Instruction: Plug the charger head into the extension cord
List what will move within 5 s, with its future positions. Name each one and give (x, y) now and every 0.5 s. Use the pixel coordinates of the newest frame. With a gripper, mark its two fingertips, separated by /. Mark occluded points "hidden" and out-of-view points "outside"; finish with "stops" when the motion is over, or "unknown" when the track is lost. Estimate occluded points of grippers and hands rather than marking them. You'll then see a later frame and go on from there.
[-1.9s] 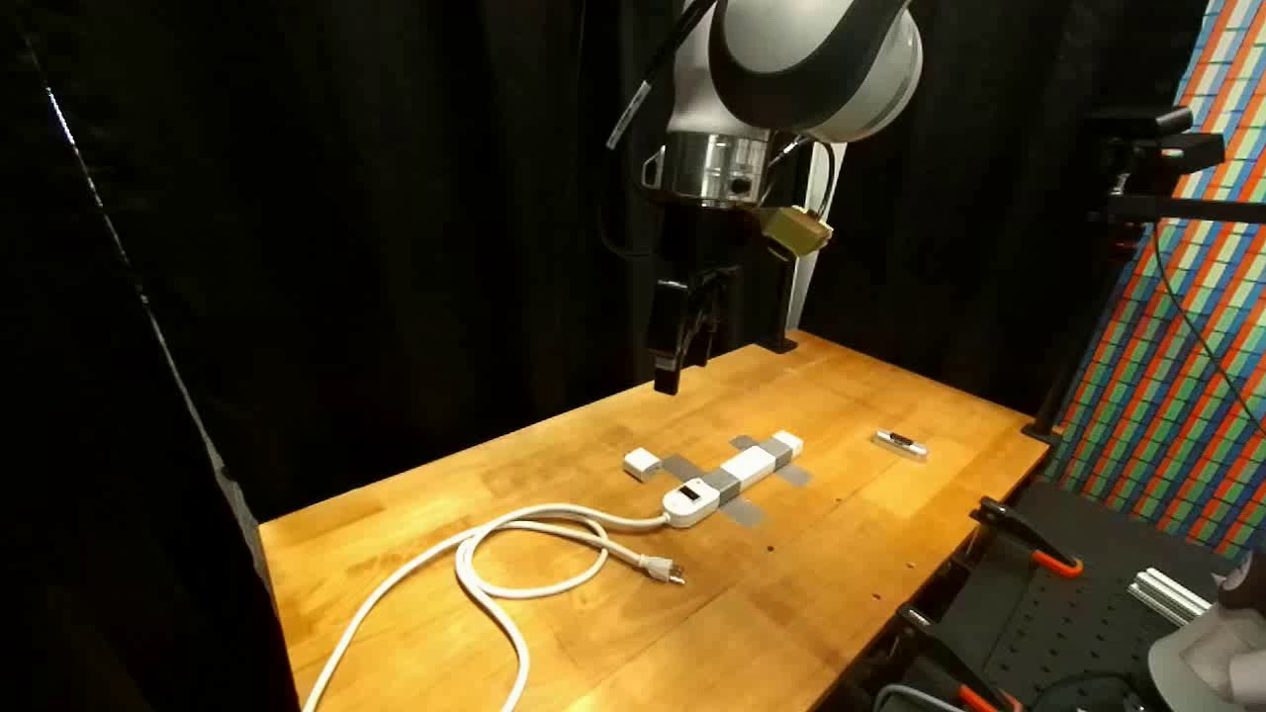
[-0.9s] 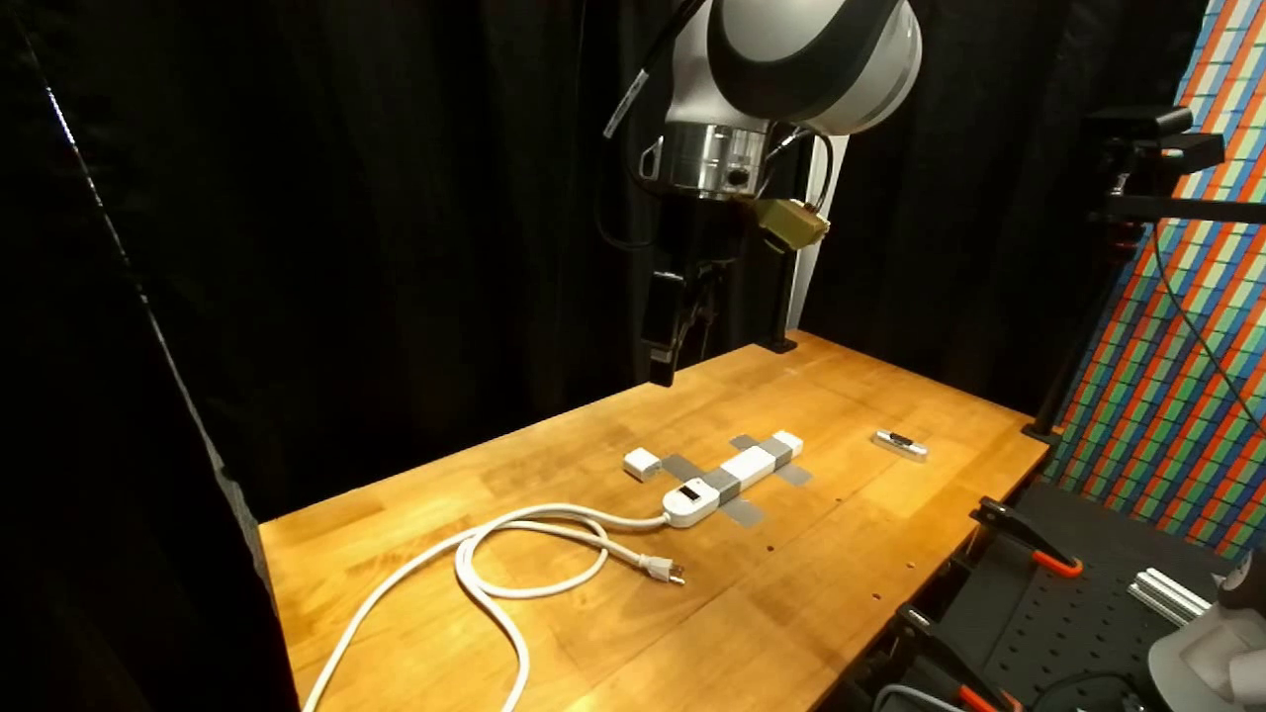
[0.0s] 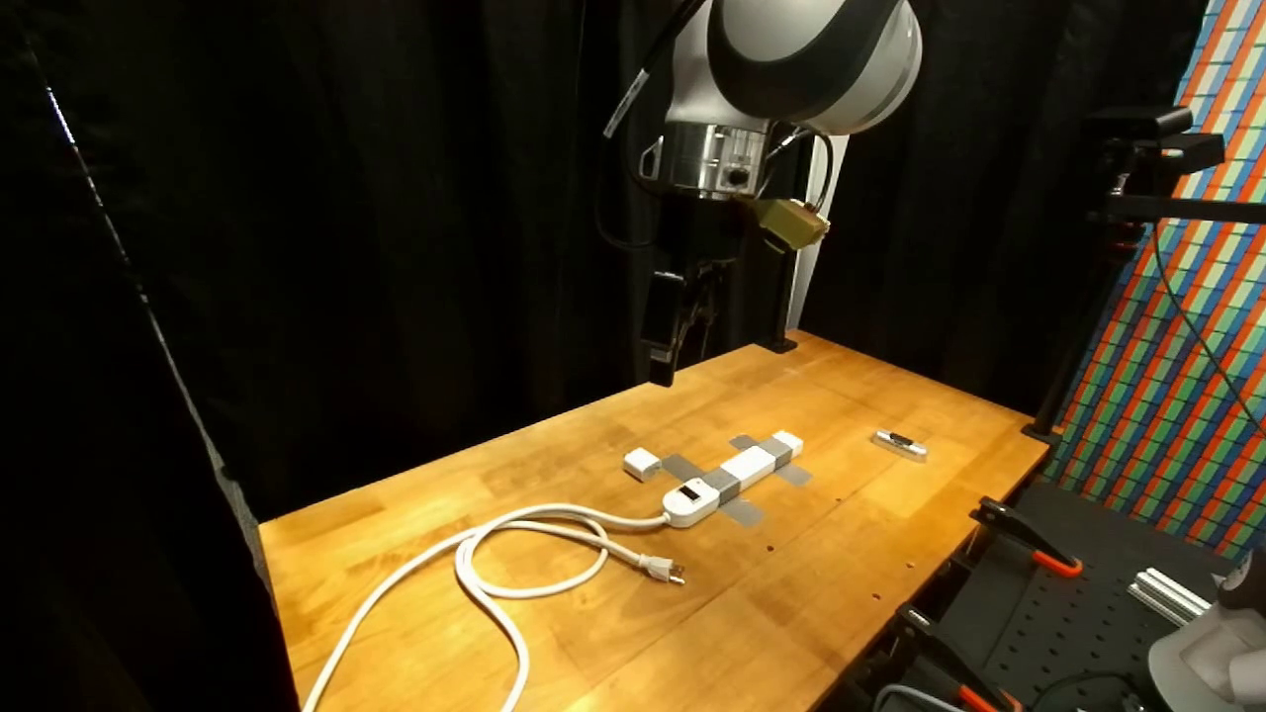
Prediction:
gripper: (690, 356)/(662, 383) (690, 356)/(662, 383) (690, 356)/(662, 383) (693, 360)/(667, 388) (698, 345)/(668, 371) (698, 343)/(674, 361) (692, 304)/(655, 330) (684, 281)/(642, 305) (667, 315)/(627, 338) (656, 375)/(617, 400) (655, 386)/(616, 412)

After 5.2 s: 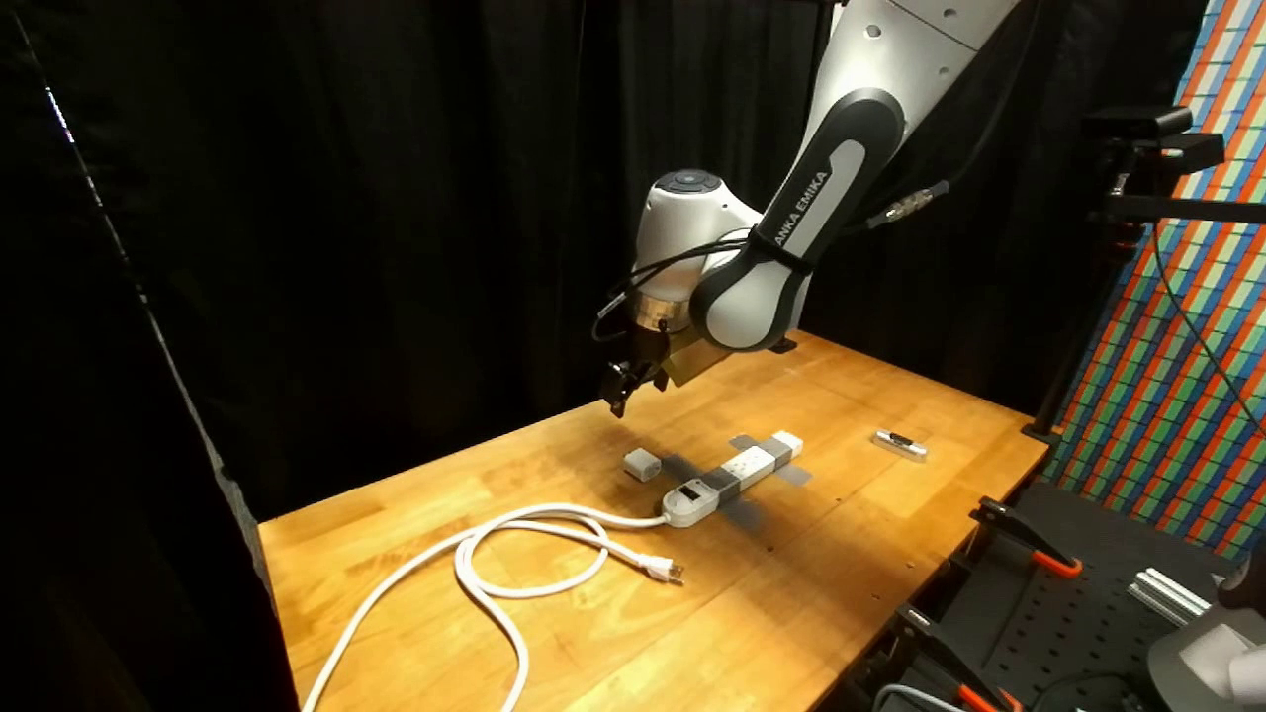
white charger head: (641, 465) (641, 465) (641, 465) (642, 465) (645, 465) (652, 465) (653, 465) (653, 465) (655, 466) (658, 467) (686, 451)
gripper: (656, 388)/(618, 414) (659, 407)/(620, 427) (658, 432)/(620, 451) (659, 450)/(620, 470) (660, 454)/(620, 475) (655, 458)/(627, 473) (657, 460)/(623, 478) (663, 461)/(622, 482) (662, 463)/(638, 473) (664, 464)/(641, 472) (693, 461)/(670, 471)

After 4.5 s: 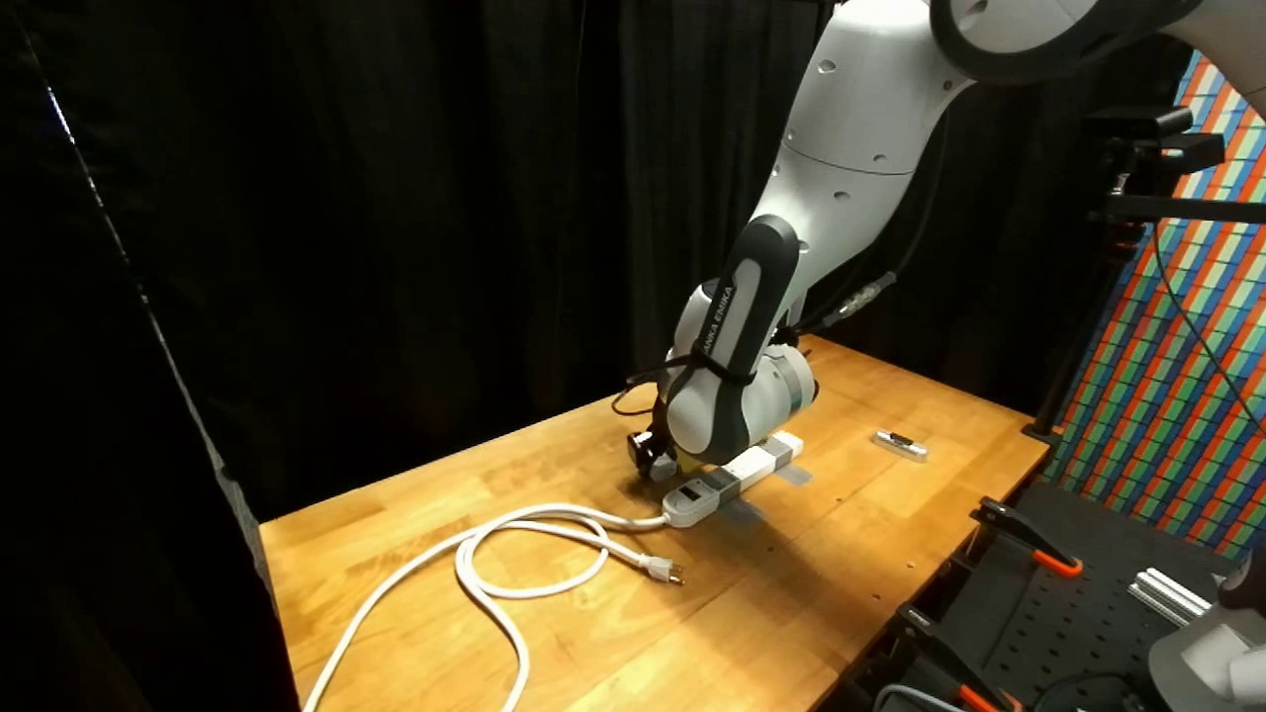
white charger head: (659, 467) (688, 450) (722, 435) (766, 430) (771, 420) (814, 415) (844, 360) (823, 339) (789, 348) (769, 377) (752, 404)
gripper: (665, 464)/(642, 473) (694, 459)/(671, 468) (732, 438)/(705, 445) (780, 433)/(750, 439) (772, 429)/(742, 433) (833, 424)/(809, 439) (856, 364)/(846, 382) (828, 336)/(831, 353) (784, 347)/(796, 360) (751, 380)/(770, 387) (745, 406)/(765, 411)

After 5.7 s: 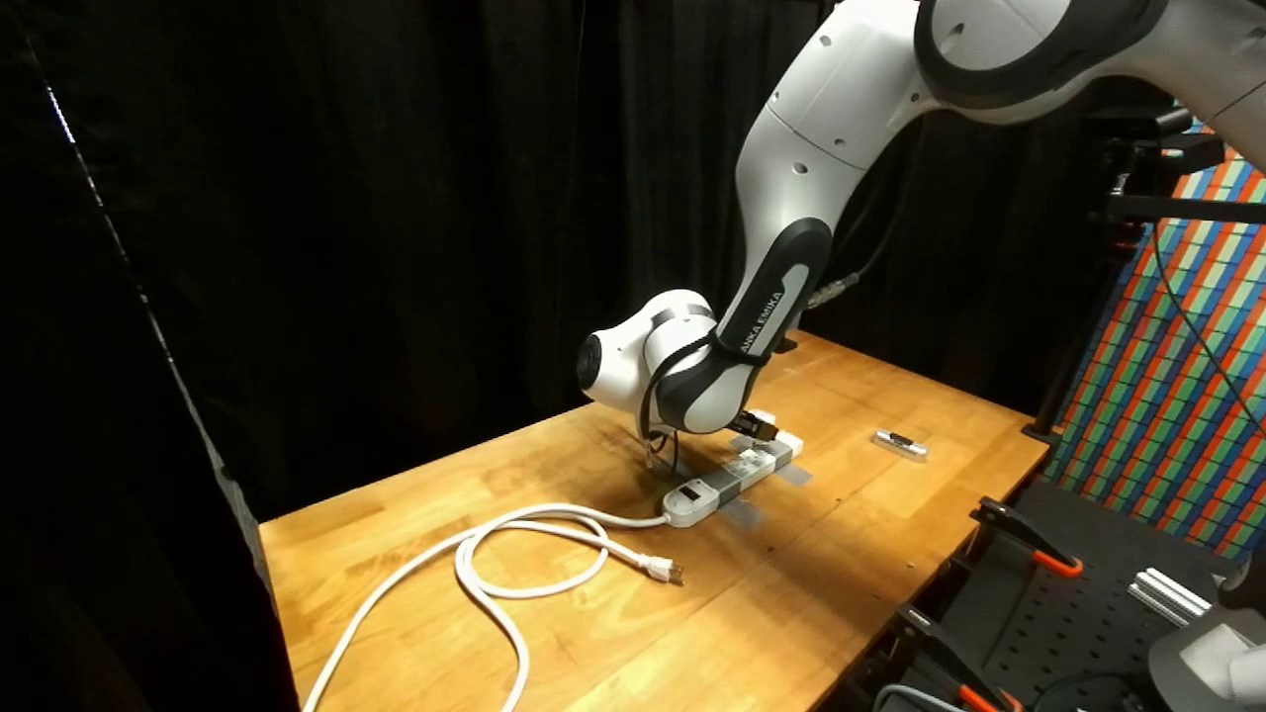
white charger head: (758, 425) (763, 429) (783, 435) (783, 417) (780, 407) (777, 400) (773, 400) (769, 402) (769, 412) (768, 418) (764, 421)
gripper: (752, 423)/(772, 432) (756, 424)/(774, 438) (775, 431)/(793, 448) (775, 413)/(792, 431) (770, 398)/(788, 415) (765, 394)/(785, 409) (761, 396)/(780, 410) (759, 397)/(779, 410) (761, 406)/(781, 420) (757, 412)/(778, 424) (753, 413)/(774, 425)

